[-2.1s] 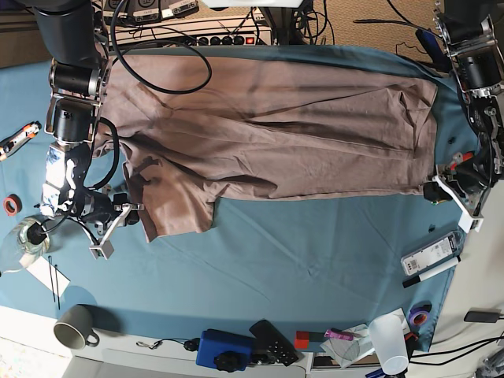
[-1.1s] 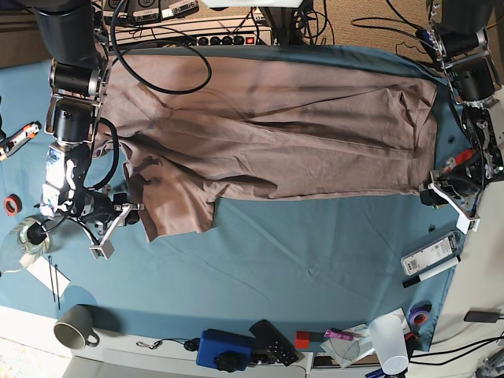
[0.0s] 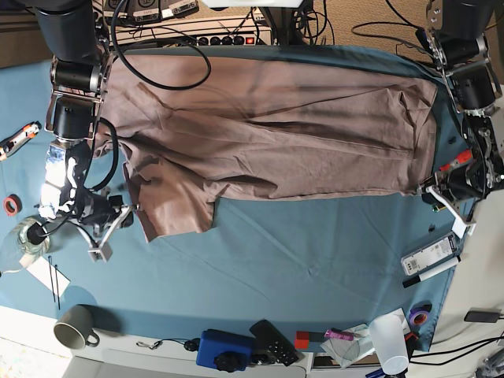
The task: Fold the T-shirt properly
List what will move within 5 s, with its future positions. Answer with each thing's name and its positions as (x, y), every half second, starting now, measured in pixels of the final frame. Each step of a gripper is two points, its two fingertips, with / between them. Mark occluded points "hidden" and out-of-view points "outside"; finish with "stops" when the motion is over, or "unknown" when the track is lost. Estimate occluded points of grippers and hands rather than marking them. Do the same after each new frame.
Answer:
brown T-shirt: (246, 134) (246, 134) (246, 135) (245, 134) (241, 130) (235, 126) stops
orange-handled screwdriver: (447, 165) (450, 159) (449, 151) (448, 147) stops
robot's left gripper: (425, 201)/(424, 202) (431, 215)/(430, 215) (433, 210)/(432, 210) (433, 196)/(432, 196) (450, 172)/(449, 171) (439, 142)/(438, 142) stops
robot's right gripper: (133, 211)/(133, 211) (125, 245)/(124, 245) (93, 240)/(93, 240) (92, 221)/(92, 221) (85, 202)/(85, 202) (81, 172)/(81, 172) (53, 152)/(53, 152) (55, 183)/(46, 184) (113, 222)/(104, 224) (141, 209)/(133, 210) (131, 207)/(131, 208)

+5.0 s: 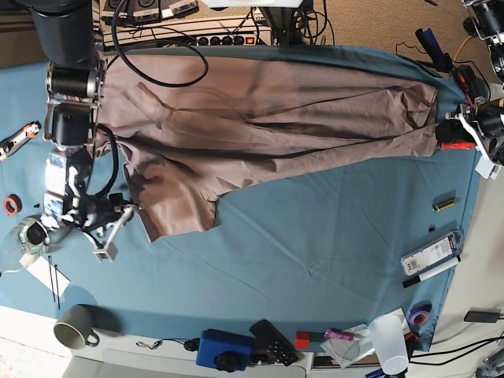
robot's right gripper: (132, 206)/(132, 206) (110, 223)/(110, 223) (134, 231)/(125, 234) (140, 209)/(132, 212) (140, 204)/(140, 204) (170, 196)/(169, 196) (146, 200)/(146, 200) (125, 185)/(124, 185) (138, 190)/(129, 194) (166, 199)/(156, 202) (164, 195)/(163, 195)

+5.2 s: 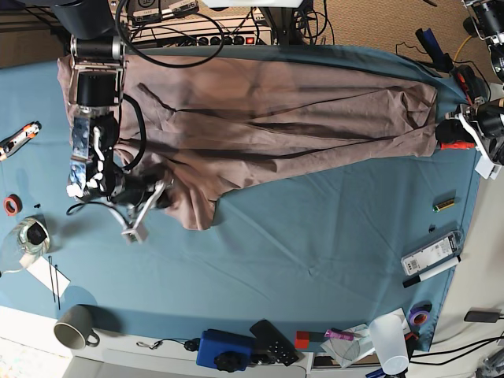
brown T-shirt: (237, 123) (237, 120) (238, 117) (237, 112) (236, 105) (234, 100) stops
robot's left gripper: (439, 142)/(438, 141) (439, 142)/(438, 141) (439, 142)/(438, 142) (439, 141)/(438, 141) (434, 134)/(434, 134) (433, 114)/(432, 114) (435, 106)/(434, 106) (442, 109)/(426, 105) (436, 117)/(420, 113) (438, 122)/(422, 118) (437, 125)/(421, 121)
robot's right gripper: (169, 193)/(168, 193) (164, 206)/(163, 206) (128, 160)/(127, 161) (98, 137)/(98, 138) (74, 125)/(73, 125) (76, 111)/(75, 111) (74, 105)/(73, 105) (86, 103)/(78, 106) stops

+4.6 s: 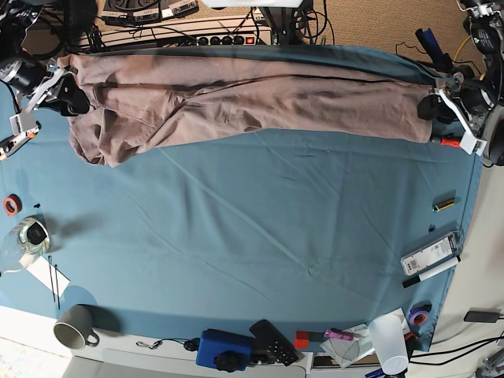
brown T-shirt: (234, 99) (234, 99) (234, 99) (234, 99) (234, 99) (234, 99) (234, 99) (234, 99) (234, 100) (232, 102) (221, 103)
robot's left gripper: (437, 123)/(420, 119) (437, 125)/(420, 122) (433, 124)/(417, 121) (436, 138)/(419, 135) (449, 155)/(431, 149) (446, 149)/(428, 144) (446, 128)/(427, 126) (422, 118)/(408, 118) (414, 113)/(412, 113) (412, 135)/(410, 134) (373, 133)/(371, 132)
robot's right gripper: (88, 102)/(80, 105) (89, 102)/(80, 105) (89, 102)/(80, 105) (87, 104)/(78, 107) (83, 101)/(74, 104) (115, 86)/(106, 89) (112, 81)/(104, 84) (112, 81)/(104, 84) (112, 81)/(104, 84) (112, 83)/(104, 85) (109, 94)/(100, 97)

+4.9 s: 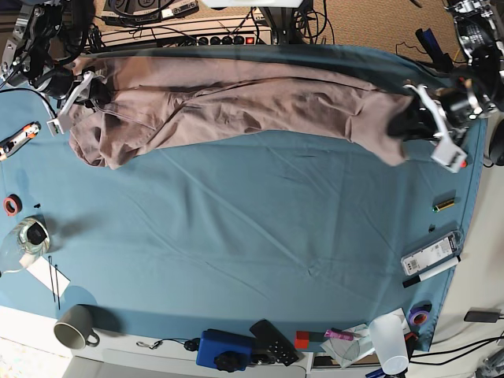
brown T-shirt: (227, 103) (200, 104) (188, 105) (181, 105) (180, 105) (180, 105) (180, 105) (180, 105) (180, 105) (165, 117) (137, 139)
robot's left gripper: (393, 138)/(391, 137) (304, 131)/(302, 130) (226, 124)/(224, 121) (203, 117)/(195, 105) (228, 127)/(209, 106) (277, 129)/(254, 113) (277, 121)/(254, 106) stops
robot's right gripper: (110, 92)/(102, 95) (92, 109)/(83, 111) (62, 111)/(54, 111) (62, 112)/(53, 112) (61, 114)/(53, 114) (61, 115)/(52, 115) (58, 114)/(44, 114) (74, 115)/(63, 114) (98, 117)/(90, 114) (110, 125)/(109, 124) (73, 179)/(71, 179)

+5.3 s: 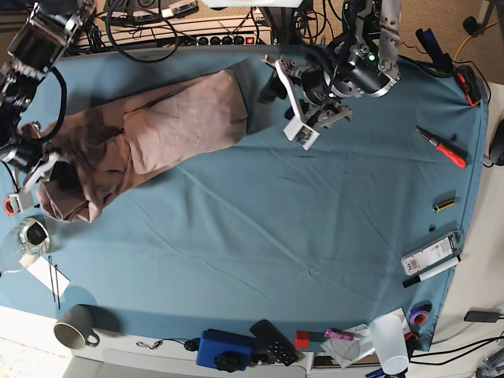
brown T-shirt: (135, 139) (154, 137) (178, 134) (184, 128) (183, 129) (185, 130) (186, 128) (187, 124) stops
robot's left gripper: (281, 117)/(259, 102) (290, 128)/(264, 113) (303, 122)/(276, 108) (302, 113)/(275, 100) (302, 111)/(275, 98) (301, 110)/(275, 96) (301, 110)/(275, 96) (301, 110)/(275, 97) (308, 118)/(281, 105) (346, 127)/(344, 127) (400, 135)/(399, 135)
robot's right gripper: (79, 178)/(78, 178) (109, 165)/(108, 166) (165, 154)/(164, 155) (201, 122)/(196, 130) (200, 142)/(194, 153) (147, 181)/(140, 187) (138, 151)/(138, 152) (196, 88)/(195, 88) (170, 141)/(170, 142) (184, 139)/(183, 139) (164, 163)/(163, 163)

